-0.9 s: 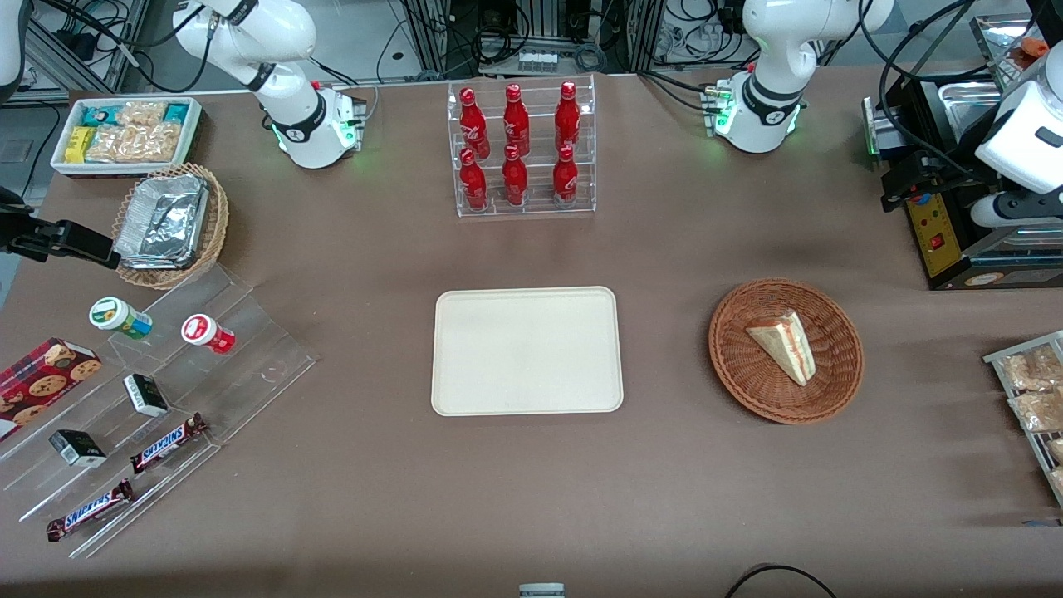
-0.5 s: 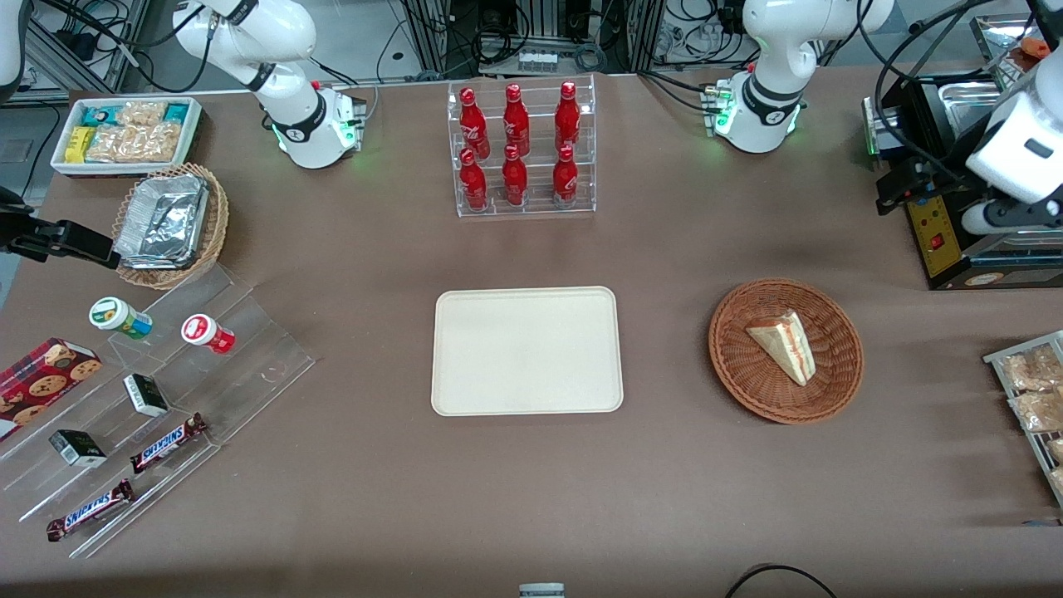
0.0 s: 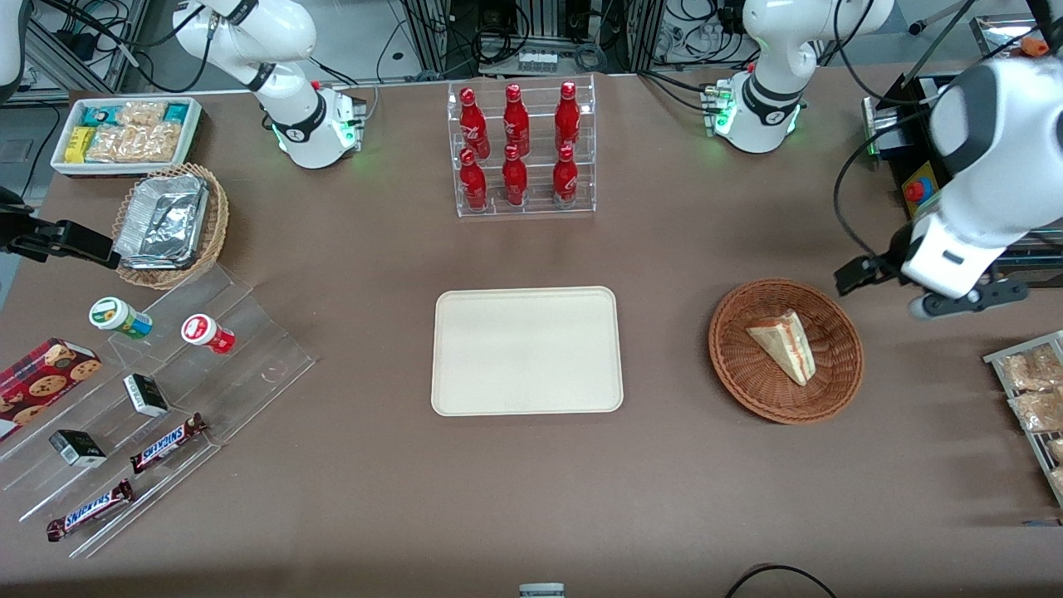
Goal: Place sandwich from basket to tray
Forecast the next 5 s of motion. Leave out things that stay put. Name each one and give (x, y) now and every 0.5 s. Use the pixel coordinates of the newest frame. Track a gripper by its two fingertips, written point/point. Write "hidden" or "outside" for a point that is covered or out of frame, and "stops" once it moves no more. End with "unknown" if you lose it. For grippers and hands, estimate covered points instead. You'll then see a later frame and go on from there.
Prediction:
triangular sandwich: (786, 346) (786, 346) (786, 346) (786, 346) (787, 346) (760, 344) (678, 340) (584, 342) (560, 343) (548, 345) (550, 346)
gripper: (841, 292)/(896, 280) (800, 329)/(842, 306) (778, 333)/(814, 309) (771, 339)/(803, 313) (776, 336)/(787, 326) (767, 323)/(774, 319) (674, 309)/(683, 306) (578, 313)/(586, 311) (544, 320)/(552, 319) (550, 322)/(558, 322) (551, 326)/(559, 326)

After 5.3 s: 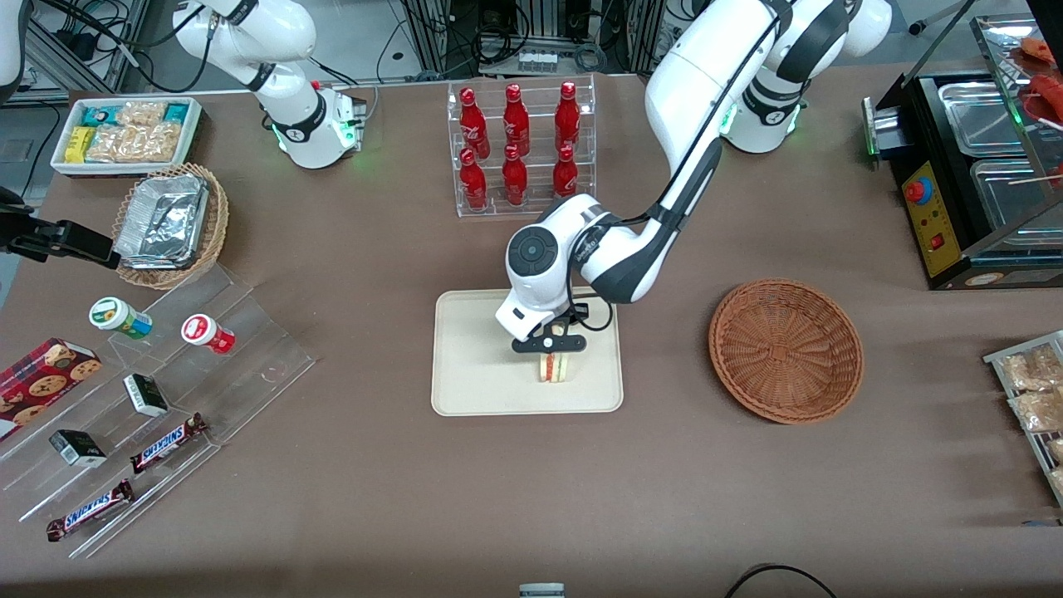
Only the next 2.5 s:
gripper: (552, 327)/(560, 327) (541, 330)/(572, 328) (556, 357)/(603, 350) (664, 378)/(716, 367) (748, 366)/(804, 354) (839, 291)/(904, 286)

